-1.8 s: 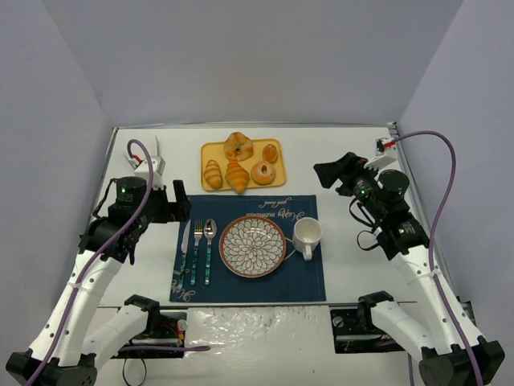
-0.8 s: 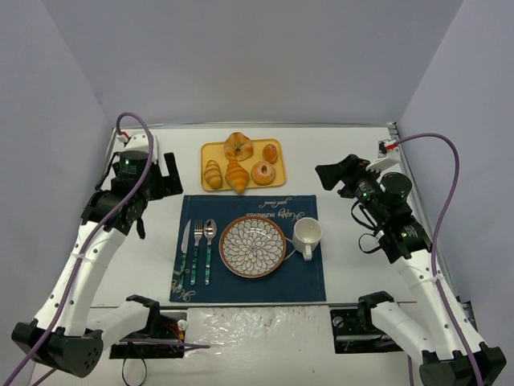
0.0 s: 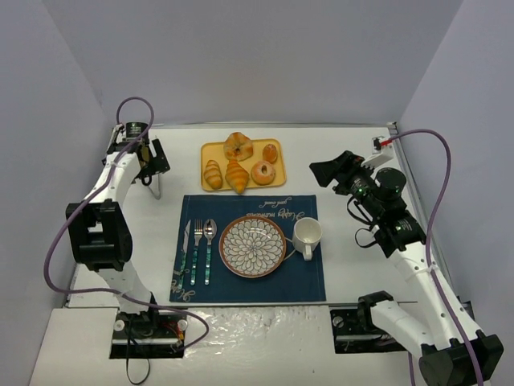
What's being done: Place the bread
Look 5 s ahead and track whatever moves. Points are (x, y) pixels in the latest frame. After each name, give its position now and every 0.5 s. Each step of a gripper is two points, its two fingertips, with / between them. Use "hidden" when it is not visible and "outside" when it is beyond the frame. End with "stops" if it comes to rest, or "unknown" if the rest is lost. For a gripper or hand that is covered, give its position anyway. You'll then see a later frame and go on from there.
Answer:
metal tongs: (149, 167) (149, 167) (149, 167) (149, 167) (147, 168) (148, 171) (151, 152) (174, 154) (195, 167) (205, 175) (206, 178)
robot's left gripper: (138, 181)/(163, 172) (141, 185)/(165, 177) (142, 186)/(165, 178) (141, 182)/(163, 173) (142, 181)/(163, 172) (150, 181)/(158, 177) (153, 169)/(162, 166) (163, 161)/(175, 159) (184, 174)/(197, 173) (196, 181)/(210, 181) (198, 186)/(211, 187)

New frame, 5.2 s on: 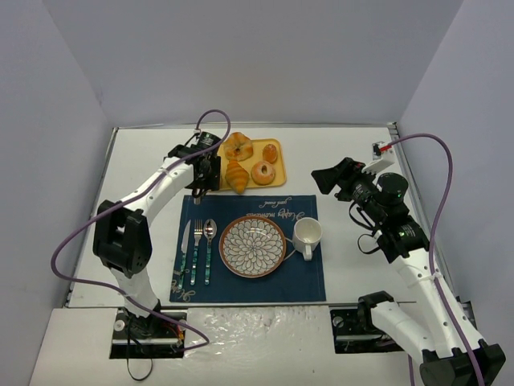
metal tongs: (206, 179) (207, 180) (207, 180) (205, 177) (204, 189) (221, 227) (235, 242) (237, 252) (238, 255) (237, 253) (203, 201)
striped oblong bread roll: (213, 175) (213, 175) (215, 173) (216, 165) (221, 172) (247, 212) (262, 230) (263, 240) (263, 244) stops
robot's left gripper: (199, 188)/(212, 189) (202, 189)/(212, 189) (204, 189)/(211, 189) (202, 178)/(209, 178) (197, 191)/(205, 192) (216, 228)/(223, 231) (230, 244)/(236, 248) (231, 253)/(237, 256) (233, 255)/(239, 259) (226, 253)/(241, 262) (191, 205)/(209, 208)

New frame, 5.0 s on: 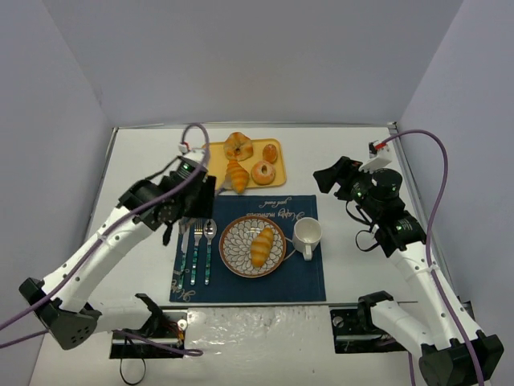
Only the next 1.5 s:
metal tongs: (206, 203) (163, 168) (157, 171) (157, 175)
robot's left gripper: (191, 205)/(208, 208) (152, 175)/(167, 171) (152, 189)/(172, 181) (149, 181)/(172, 172)

